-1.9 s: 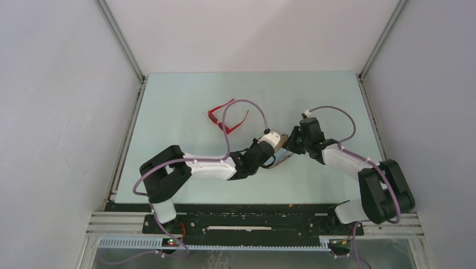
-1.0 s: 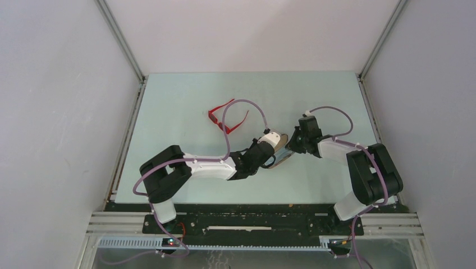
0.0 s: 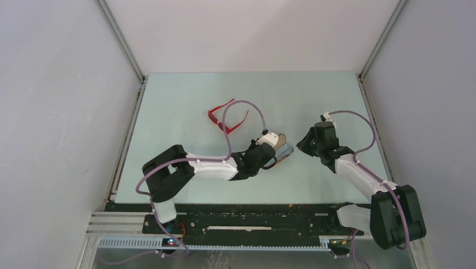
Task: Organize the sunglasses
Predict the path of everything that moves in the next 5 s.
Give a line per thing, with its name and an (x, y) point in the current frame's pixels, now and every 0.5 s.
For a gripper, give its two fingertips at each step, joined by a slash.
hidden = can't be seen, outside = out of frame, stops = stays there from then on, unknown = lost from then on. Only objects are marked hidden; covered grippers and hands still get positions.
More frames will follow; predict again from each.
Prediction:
red sunglasses: (226, 119) (226, 119) (226, 119) (226, 119) (226, 119) (227, 122) (228, 128) (228, 133) (230, 134) stops
robot's left gripper: (256, 150)/(256, 150) (251, 151)/(257, 155) (252, 134)/(260, 138) (211, 110)/(222, 108) (213, 84)/(224, 84) (218, 104)/(227, 104) (214, 124)/(223, 123) (211, 133)/(220, 132) (211, 135)/(222, 131) (213, 135)/(219, 132) (216, 134)/(221, 132)
robot's right gripper: (298, 145)/(300, 145) (301, 144)/(303, 144) (304, 142)/(307, 143) (301, 143)/(304, 144) (279, 142)/(283, 143) (273, 143)/(277, 144) (244, 138)/(248, 138) (238, 133)/(244, 133) (246, 135)/(252, 136) (246, 136)/(247, 136) (245, 137)/(245, 137)

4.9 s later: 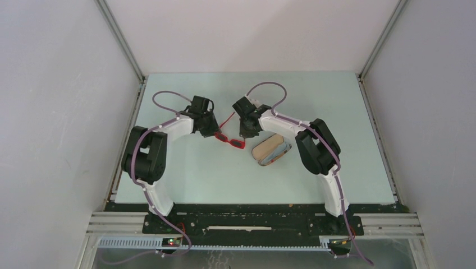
red sunglasses: (231, 135) (232, 137) (233, 137) (233, 137) (234, 137) (237, 142) (239, 152) (240, 155) (240, 155) (239, 154) (232, 147)
robot's left gripper: (216, 134)/(221, 132) (218, 132)/(223, 130) (222, 135)/(230, 132) (220, 124)/(229, 121) (215, 148)/(223, 144) (220, 146)/(227, 143) (226, 143)/(233, 140) (216, 152)/(223, 149) (213, 156)/(220, 153) (213, 156)/(220, 153) (208, 156)/(216, 153)
robot's right gripper: (245, 137)/(245, 137) (239, 142)/(239, 142) (237, 144)/(241, 144) (246, 120)/(249, 120) (239, 113)/(242, 113) (243, 123)/(245, 123) (242, 140)/(243, 140) (251, 133)/(255, 132) (248, 141)/(252, 137) (248, 143)/(250, 141) (241, 140)/(242, 139)

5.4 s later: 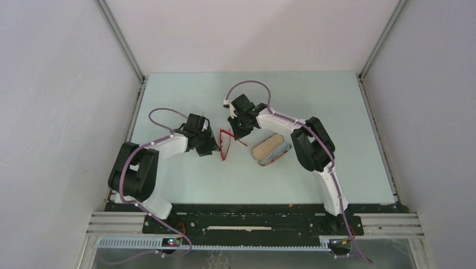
red sunglasses: (227, 143) (230, 146) (229, 147) (228, 147) (229, 146) (234, 141) (261, 124) (283, 136) (294, 143) (288, 143) (281, 146)
robot's left gripper: (212, 153)/(219, 150) (220, 150)/(227, 148) (213, 154)/(221, 151) (204, 156)/(211, 154) (203, 158)/(211, 155) (204, 159)/(212, 156) (220, 139)/(227, 136) (246, 140)/(254, 139) (256, 160)/(264, 159) (254, 156)/(262, 156) (252, 149)/(259, 148)
robot's right gripper: (236, 139)/(237, 138) (228, 141)/(231, 141) (228, 143)/(240, 141) (224, 149)/(237, 140) (226, 149)/(234, 142) (231, 147)/(235, 145) (256, 127)/(260, 126) (289, 147)/(293, 149) (295, 142)/(300, 144) (284, 146)/(289, 147) (277, 148)/(282, 148)

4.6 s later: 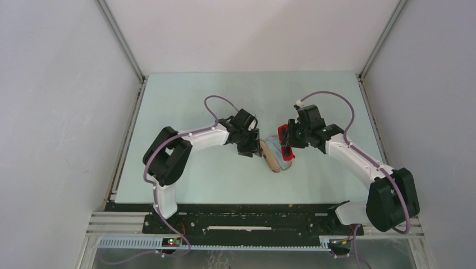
red sunglasses: (286, 143) (279, 147) (278, 148) (279, 151) stops
robot's left gripper: (253, 156)/(261, 155) (252, 149)/(260, 149) (256, 150)/(264, 150) (257, 150)/(265, 149) (257, 150)/(265, 149) (258, 150)/(265, 150) (258, 151)/(265, 150) (257, 151)/(265, 150) (256, 147)/(264, 146) (258, 146)/(265, 145) (261, 146)/(266, 145)
robot's right gripper: (282, 144)/(287, 144) (276, 149)/(281, 149) (276, 147)/(281, 149) (277, 152)/(282, 153) (277, 154)/(281, 155) (276, 156)/(280, 157) (274, 156)/(283, 159) (280, 151)/(289, 155) (286, 154)/(290, 157) (285, 149)/(288, 152) (283, 151)/(286, 153)

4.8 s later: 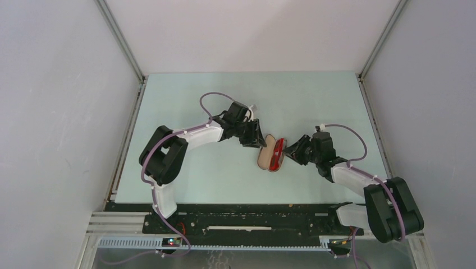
robot's left gripper: (260, 146)/(266, 145) (260, 148)/(264, 148) (259, 150)/(263, 149) (260, 150)/(262, 150) (262, 151)/(263, 151) (266, 151)/(268, 151) (278, 158)/(280, 158) (275, 152)/(277, 152) (262, 148)/(277, 147) (265, 166)/(279, 167) (268, 168)/(280, 169)
robot's right gripper: (283, 150)/(286, 153) (283, 152)/(285, 154) (282, 153)/(284, 154) (282, 153)/(283, 154) (282, 153)/(283, 154) (283, 152)/(284, 153) (277, 159)/(277, 159) (277, 157)/(281, 161) stops

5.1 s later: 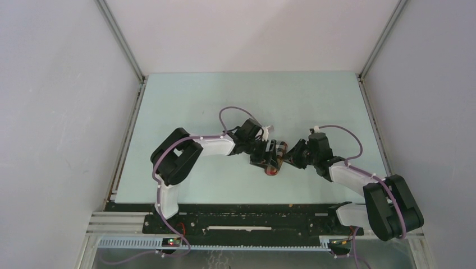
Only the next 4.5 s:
plaid glasses case: (276, 158) (272, 152) (265, 150) stops
robot's left gripper: (268, 168)/(279, 168) (263, 161)/(275, 162) (249, 154)/(267, 159) (255, 142)/(274, 147) (261, 132)/(279, 137) (260, 138)/(278, 142) (264, 139)/(281, 143) (266, 126)/(285, 131) (214, 101)/(235, 101) (179, 121)/(201, 117)
robot's right gripper: (281, 158)/(283, 159) (284, 153)/(287, 155) (292, 150)/(296, 153) (295, 151)/(299, 153) (296, 151)/(300, 154) (296, 152)/(300, 154) (296, 152)/(300, 154) (295, 150)/(303, 155) (320, 102)/(336, 109) (316, 112)/(333, 119)

